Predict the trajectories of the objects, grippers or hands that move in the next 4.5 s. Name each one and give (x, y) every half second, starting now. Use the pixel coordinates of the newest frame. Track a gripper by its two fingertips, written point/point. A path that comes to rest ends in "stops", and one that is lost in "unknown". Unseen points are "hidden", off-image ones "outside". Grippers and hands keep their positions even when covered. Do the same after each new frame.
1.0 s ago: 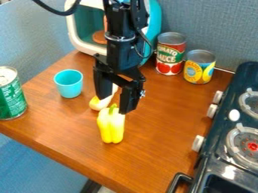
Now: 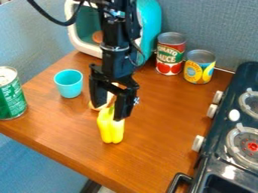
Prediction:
yellow bell pepper: (111, 125) (111, 125) (110, 125) (129, 109) (148, 93) (165, 82) (173, 87) (177, 90) stops
black robot gripper: (99, 105)/(120, 118) (98, 106)/(119, 119) (104, 110)/(115, 116) (124, 95)/(134, 99) (145, 79)/(153, 82) (164, 68)/(169, 70) (172, 74)/(178, 76) (172, 76)/(183, 80) (164, 75)/(187, 84) (120, 70)/(147, 79)

